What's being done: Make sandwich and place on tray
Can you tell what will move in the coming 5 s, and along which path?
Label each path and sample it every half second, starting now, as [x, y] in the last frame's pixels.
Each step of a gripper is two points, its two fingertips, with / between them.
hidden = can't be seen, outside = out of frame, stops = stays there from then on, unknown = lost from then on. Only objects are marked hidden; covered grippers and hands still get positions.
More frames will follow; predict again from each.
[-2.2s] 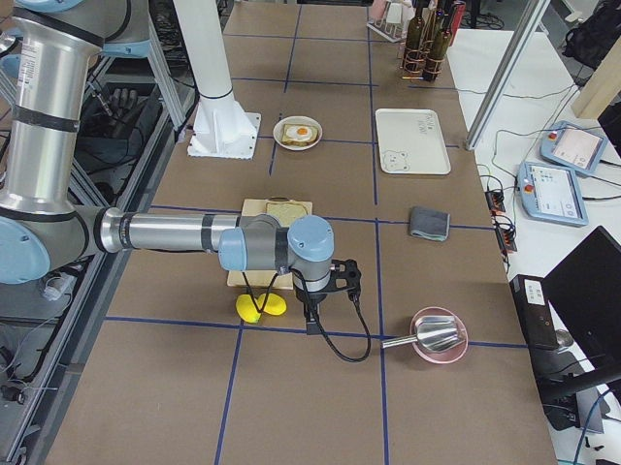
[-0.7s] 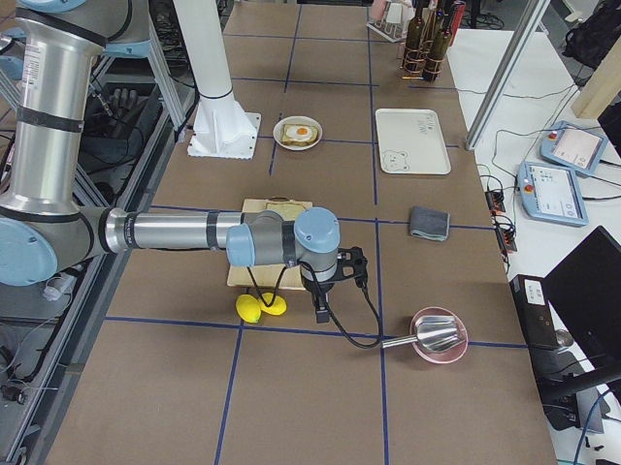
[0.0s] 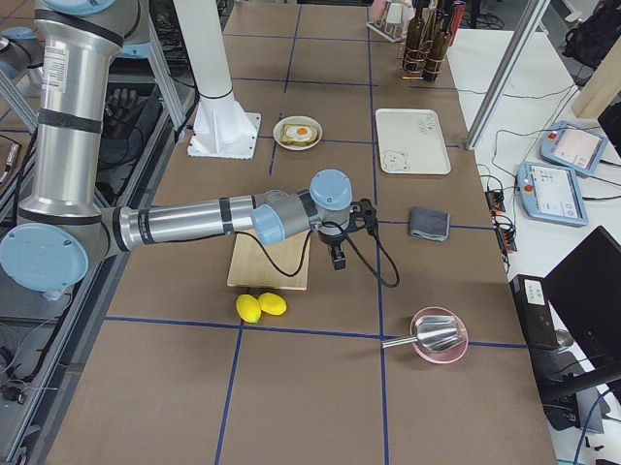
plain bread slice: [286, 214] [286, 214] [286, 214] [286, 214] [286, 214] [286, 214] [287, 214] [287, 215] [288, 215] [288, 214] [294, 198]
robot's right gripper: [329, 233]/[337, 262] [328, 215]/[334, 242] [319, 216]/[322, 241] [306, 219]/[308, 235] [297, 218]/[299, 231] [293, 223]/[295, 234] [293, 222]/[295, 233] [292, 222]/[294, 232] [292, 224]/[293, 231] [294, 226]/[295, 227] [294, 211]/[295, 212]

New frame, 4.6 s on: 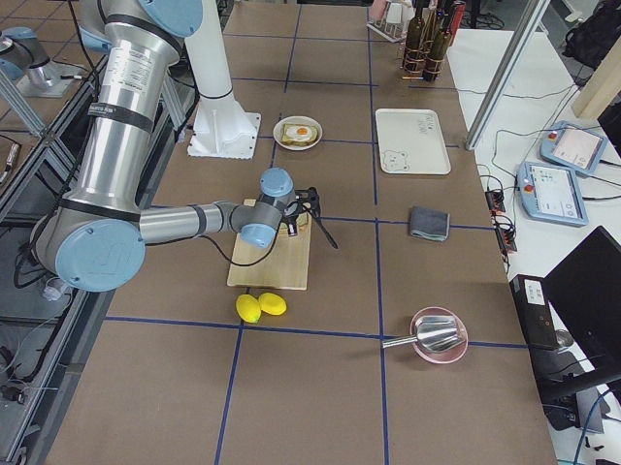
plain bread slice: [288, 214] [295, 197] [301, 178] [311, 150] [304, 134] [299, 124] stops
robot's right gripper: [294, 225]/[295, 226] [295, 209]/[295, 210] [306, 181]/[306, 182] [314, 140]/[314, 141] [303, 124]/[303, 124] [302, 128]/[303, 129] [304, 130]/[304, 131] [305, 130]/[305, 133] [307, 122]/[309, 141] [325, 138]/[329, 156] [343, 168]/[353, 187]

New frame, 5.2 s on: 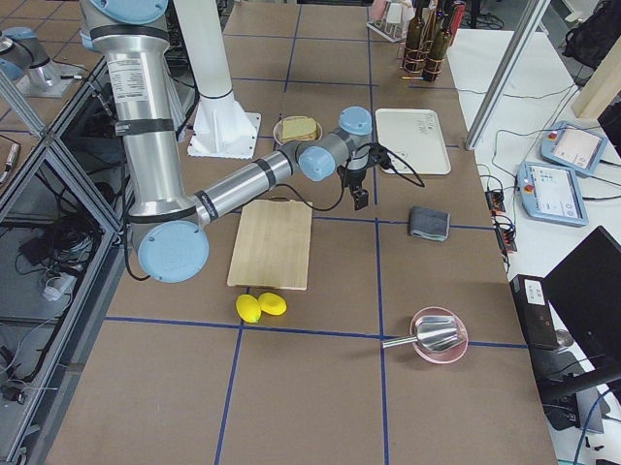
robot's left gripper: outside outside [363, 10]/[354, 15] [348, 44]/[344, 46] [326, 80]/[324, 83] [309, 100]/[309, 104] [305, 112]/[304, 115] [300, 119]/[299, 122] stops
robot's right gripper: [345, 188]/[358, 208] [324, 248]/[339, 273] [304, 278]/[315, 307] [303, 279]/[313, 309] [301, 274]/[308, 305] stops

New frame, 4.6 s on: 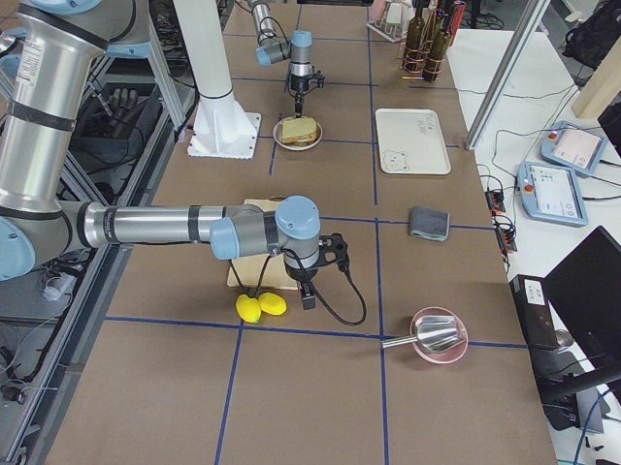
plain bread slice: [299, 127] [300, 124] [303, 121] [334, 103] [368, 109] [394, 116] [404, 124] [410, 129] stops
round white plate: [298, 134] [299, 131] [302, 127] [332, 110] [366, 115] [392, 121] [402, 128] [408, 134] stops
bread slice with fried egg: [299, 134] [300, 131] [303, 128] [334, 111] [368, 117] [394, 123] [404, 130] [410, 135] stops
robot's left gripper: [300, 123]/[299, 124] [299, 122]/[299, 122] [306, 114]/[306, 114] [331, 101]/[331, 101] [366, 103]/[366, 104] [392, 109]/[392, 110] [402, 117]/[402, 117] [405, 119]/[405, 119] [406, 114]/[409, 120] [406, 103]/[408, 109] [384, 77]/[383, 83]

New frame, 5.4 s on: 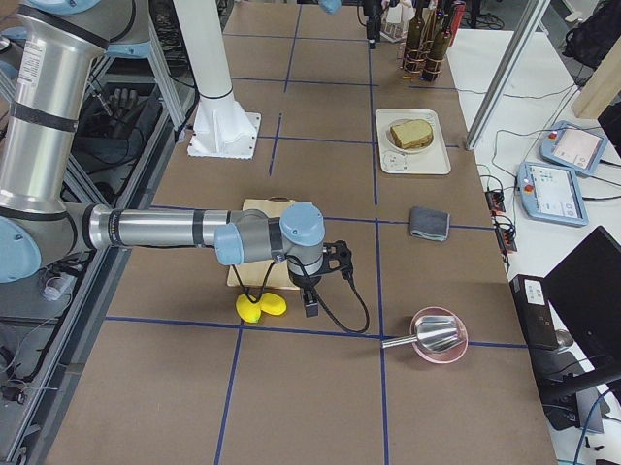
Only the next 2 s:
robot's left gripper: [378, 45]/[373, 52] [368, 13]/[360, 22] outside/[342, 4] outside outside

